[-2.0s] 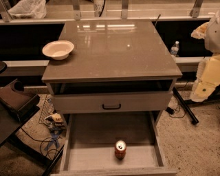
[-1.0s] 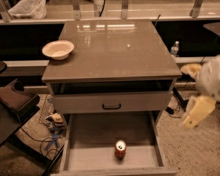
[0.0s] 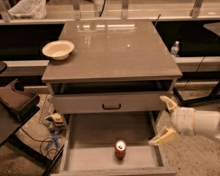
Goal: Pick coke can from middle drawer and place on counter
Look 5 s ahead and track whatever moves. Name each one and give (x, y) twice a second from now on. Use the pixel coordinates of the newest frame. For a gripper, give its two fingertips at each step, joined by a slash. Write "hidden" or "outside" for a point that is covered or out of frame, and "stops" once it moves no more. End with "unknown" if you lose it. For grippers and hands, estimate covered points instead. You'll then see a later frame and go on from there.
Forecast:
gripper with yellow fingers: (161, 97)/(150, 143) (158, 98)/(148, 143) (155, 100)/(146, 143) (147, 106)/(145, 147) (145, 112)/(148, 152) (142, 118)/(147, 157) (139, 119)/(144, 157) (134, 123)/(140, 160) (130, 126)/(136, 163) (124, 130)/(131, 167) (118, 137)/(123, 164)

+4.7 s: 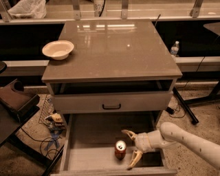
red coke can: (120, 150) (120, 151) (119, 151) (118, 151) (121, 146) (126, 136) (135, 121) (143, 107) (143, 89) (139, 71) (129, 60)
gripper with yellow fingers: (122, 131)/(128, 169) (117, 140)/(120, 161) (114, 143)/(117, 158) (113, 144)/(116, 158) (115, 138)/(118, 153) (120, 127)/(123, 143) (128, 112)/(132, 128) (135, 97)/(140, 112) (137, 78)/(139, 93) (135, 59)/(133, 73) (125, 48)/(121, 61)

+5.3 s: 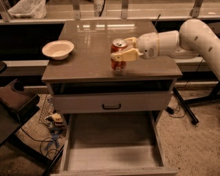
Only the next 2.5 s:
red coke can: (119, 55) (112, 53) (111, 53) stops
gripper with yellow fingers: (115, 44)/(111, 56) (108, 42)/(105, 53) (107, 42)/(104, 53) (106, 42)/(103, 53) (106, 42)/(103, 54) (106, 41)/(103, 57)

